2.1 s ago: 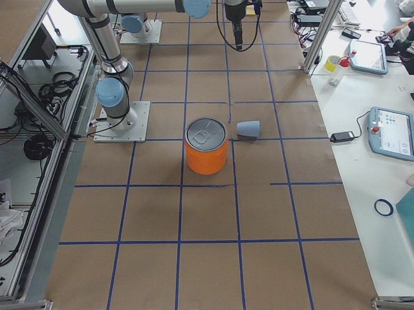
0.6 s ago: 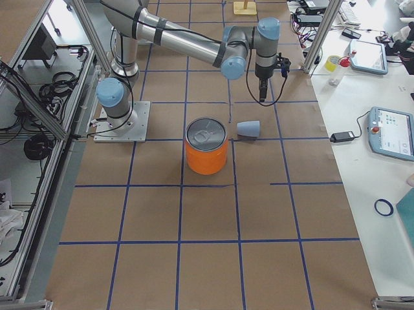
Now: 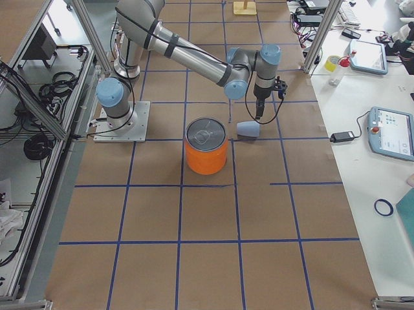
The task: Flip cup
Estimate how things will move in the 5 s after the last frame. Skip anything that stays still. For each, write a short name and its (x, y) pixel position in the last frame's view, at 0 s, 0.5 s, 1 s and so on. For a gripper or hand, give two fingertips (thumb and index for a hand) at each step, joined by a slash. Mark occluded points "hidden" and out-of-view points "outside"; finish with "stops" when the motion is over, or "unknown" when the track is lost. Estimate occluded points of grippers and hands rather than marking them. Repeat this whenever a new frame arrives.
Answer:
pale blue cup: (248, 129) (248, 129) (248, 129) (248, 129) (248, 129) (248, 129) (249, 121) (252, 101) (251, 82) (247, 61) (240, 52)
robot's right gripper: (258, 106)/(258, 119) (253, 115)/(252, 128) (251, 121)/(251, 134) (252, 124)/(252, 137) (252, 126)/(252, 137) (252, 131)/(252, 135) (254, 125)/(255, 129) (257, 102)/(259, 106) (255, 82)/(258, 85) (250, 61)/(254, 63) (239, 50)/(243, 51)

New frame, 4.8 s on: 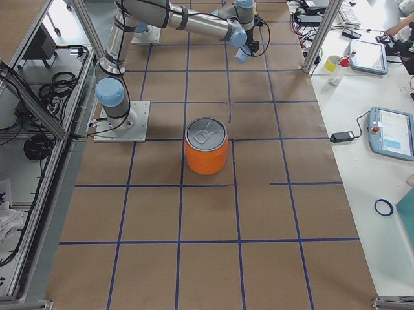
pale blue cup: (243, 54) (237, 50) (236, 53) (234, 56) stops
robot's left gripper: outside outside outside outside outside outside outside outside outside (222, 5)/(225, 10) (233, 23)/(237, 24)
robot's right gripper: (245, 53)/(249, 55) (236, 48)/(240, 49) (231, 53)/(235, 52) (232, 57)/(237, 56) (230, 60)/(236, 59) (227, 61)/(237, 60) (226, 54)/(236, 54) (228, 42)/(243, 45) (229, 39)/(242, 48) (221, 42)/(224, 56) (216, 44)/(214, 57)

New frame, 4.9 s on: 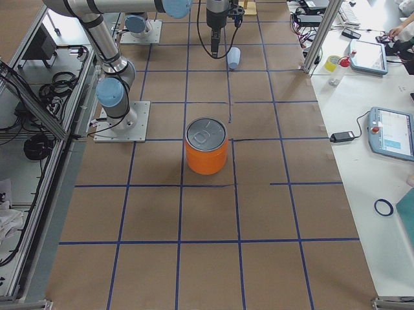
pale blue cup: (234, 58) (234, 58) (235, 57) (238, 53) (240, 48) (244, 42) (252, 29) (249, 27) stops
operator's reaching hand: outside outside outside outside outside outside (406, 151)/(394, 144) (395, 139)/(389, 133) (386, 128)/(383, 123) (383, 127)/(377, 121) (379, 125)/(372, 120)
robot's left gripper: (231, 19)/(235, 21) (235, 36)/(238, 37) (236, 48)/(238, 50) (236, 52)/(237, 54) (238, 53)/(239, 53) (248, 42)/(248, 43) (255, 27)/(255, 28) (252, 22)/(252, 23) (249, 26)/(249, 27) (249, 25)/(248, 28) (246, 15)/(246, 23)
robot's right gripper: (217, 44)/(215, 57) (221, 41)/(219, 54) (228, 33)/(228, 45) (233, 33)/(235, 46) (235, 35)/(236, 49) (232, 38)/(234, 52) (232, 38)/(233, 52) stops

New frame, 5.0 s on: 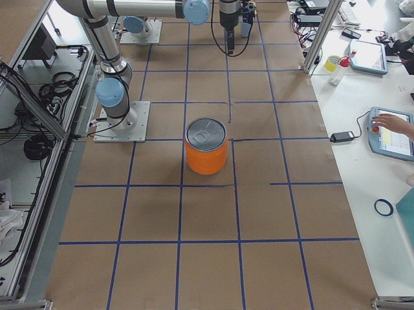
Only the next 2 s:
operator's reaching hand: (379, 125)/(372, 119) (383, 125)/(373, 119) (385, 126)/(374, 118) stops
robot's left gripper: (246, 14)/(246, 22) outside outside outside outside

